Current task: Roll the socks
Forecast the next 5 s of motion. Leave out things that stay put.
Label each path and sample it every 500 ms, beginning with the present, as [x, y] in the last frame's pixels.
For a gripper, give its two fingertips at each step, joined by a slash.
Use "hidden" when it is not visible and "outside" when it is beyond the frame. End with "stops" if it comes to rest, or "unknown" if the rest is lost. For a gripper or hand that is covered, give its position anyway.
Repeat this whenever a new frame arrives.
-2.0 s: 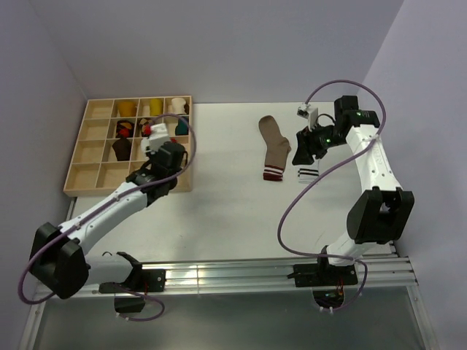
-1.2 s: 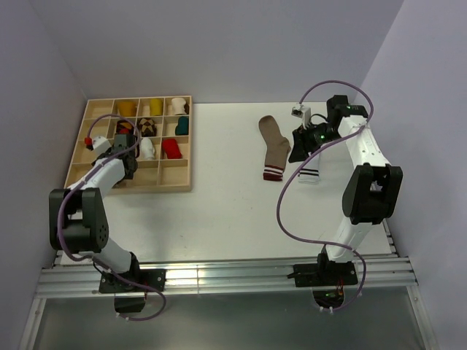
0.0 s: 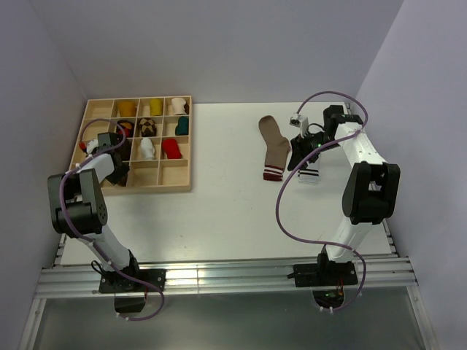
brown sock with striped cuff: [274, 147] [274, 147] [274, 147] [274, 148] [274, 149] [257, 165] [253, 170] [253, 170] [253, 173] [253, 182] [254, 185]
robot's left gripper: [118, 181]/[123, 176] [118, 182]/[126, 174] [113, 176]/[124, 166] [111, 157]/[124, 146] [151, 144]/[165, 136] [171, 148]/[185, 143] [176, 149]/[191, 144] [175, 147]/[190, 142] [175, 145]/[190, 142] [189, 153]/[199, 152] [216, 170]/[223, 171]
robot's right gripper: [288, 169]/[294, 163] [288, 169]/[294, 163] [288, 166]/[295, 160] [279, 170]/[285, 162] [273, 169]/[279, 160] [256, 187]/[262, 179] [258, 190]/[264, 181] [245, 207]/[248, 195] [246, 203]/[249, 195] [253, 211]/[253, 209] [257, 217]/[258, 215]

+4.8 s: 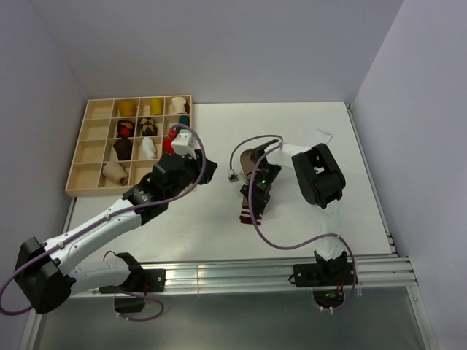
robot's left gripper: [210, 163]/[216, 164] [211, 165]/[221, 167] [175, 131]/[188, 128] [177, 135]/[190, 133] [179, 136]/[191, 134] [180, 137]/[193, 135] [182, 144]/[193, 143] [191, 156]/[200, 155] [221, 185]/[231, 190] [235, 203]/[245, 211] [239, 207]/[247, 214]
robot's right gripper: [253, 218]/[254, 217] [259, 214]/[260, 208] [267, 215]/[269, 202] [260, 219]/[260, 203] [261, 229]/[260, 214] [256, 219]/[256, 212] [250, 220]/[250, 219] [249, 218]/[249, 217] [252, 218]/[253, 218] stops

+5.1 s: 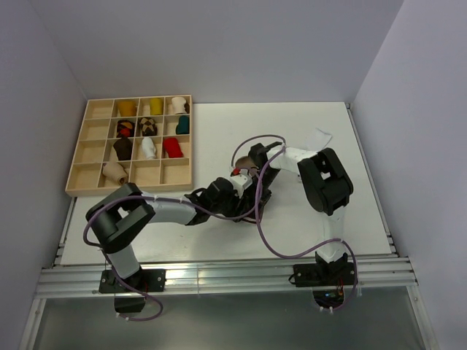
robot's left gripper: [240, 208]/[248, 213] [246, 208]/[246, 208] [237, 209]/[237, 209] [240, 215]/[240, 215] [243, 217]/[243, 217] [243, 217]/[243, 217] [240, 217]/[245, 216] [230, 198]/[236, 195] [229, 195]/[237, 197] [241, 196]/[248, 200] [247, 202]/[249, 204]
robot's right gripper: [254, 216]/[254, 215] [255, 205]/[261, 200] [279, 187]/[286, 181] [265, 217]/[267, 203] [247, 227]/[246, 213] [251, 228]/[249, 217] [249, 220]/[249, 219] [251, 216]/[251, 215] [253, 208]/[253, 207] stops

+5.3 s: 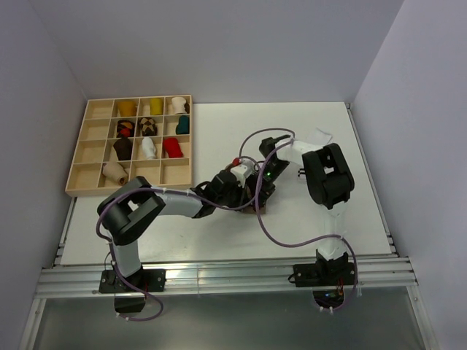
brown sock with striped cuff: [248, 191] [248, 195] [248, 197] [248, 197] [247, 196] [250, 199] [253, 199] [256, 201] [261, 202] [260, 204] [257, 206]
robot's left gripper: [250, 203]/[250, 203] [245, 205]/[245, 205] [245, 210]/[245, 210] [245, 213]/[245, 213] [240, 212]/[244, 211] [226, 191]/[232, 191] [231, 196]/[239, 200] [249, 205]/[256, 213] [251, 211]/[253, 214] [259, 211]/[259, 211] [251, 218]/[251, 218]
robot's right gripper: [254, 209]/[257, 207] [276, 198]/[281, 190] [257, 219]/[258, 203] [253, 226]/[252, 212] [251, 221]/[250, 218] [255, 222]/[255, 219] [257, 215]/[257, 214] [257, 215]/[258, 214] [259, 215]/[260, 214] [266, 203]/[268, 197] [277, 196]/[282, 187]

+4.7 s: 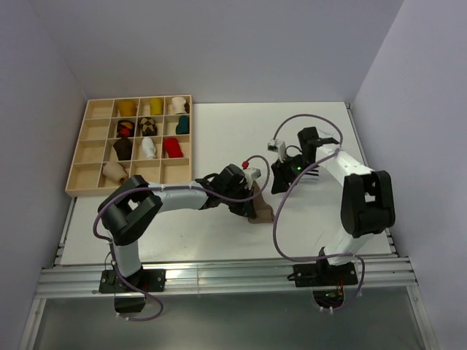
robot's left gripper: [255, 216]/[255, 216] [252, 218]/[252, 218] [250, 215]/[250, 215] [248, 215]/[249, 214] [237, 193]/[241, 192] [243, 186]/[246, 185] [245, 184]/[248, 183] [229, 175]/[239, 173] [228, 188]/[239, 192] [248, 208]/[257, 217] [251, 217]/[258, 226]
robot's right gripper: [271, 192]/[276, 186] [272, 209]/[277, 194] [262, 226]/[263, 208] [258, 216]/[258, 214] [261, 218]/[261, 215] [258, 218]/[257, 216] [254, 221]/[254, 219] [256, 223]/[256, 223] stops

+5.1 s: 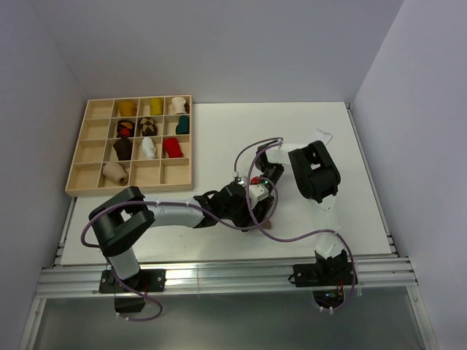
robot's left gripper: [250, 216]/[257, 225] [256, 218]/[256, 218] [255, 216]/[255, 216] [258, 216]/[258, 216] [256, 216]/[256, 216] [250, 212]/[255, 210] [232, 185]/[238, 185] [220, 196]/[230, 198] [249, 204]/[260, 214] [254, 213]/[263, 224] [260, 217]/[260, 217]
robot's right gripper: [258, 223]/[259, 222] [259, 218]/[262, 216] [277, 192]/[282, 184] [269, 224]/[270, 206] [263, 228]/[263, 212] [261, 217]/[261, 212] [267, 224]/[266, 220] [264, 223]/[263, 221] [263, 221]/[264, 220] stops

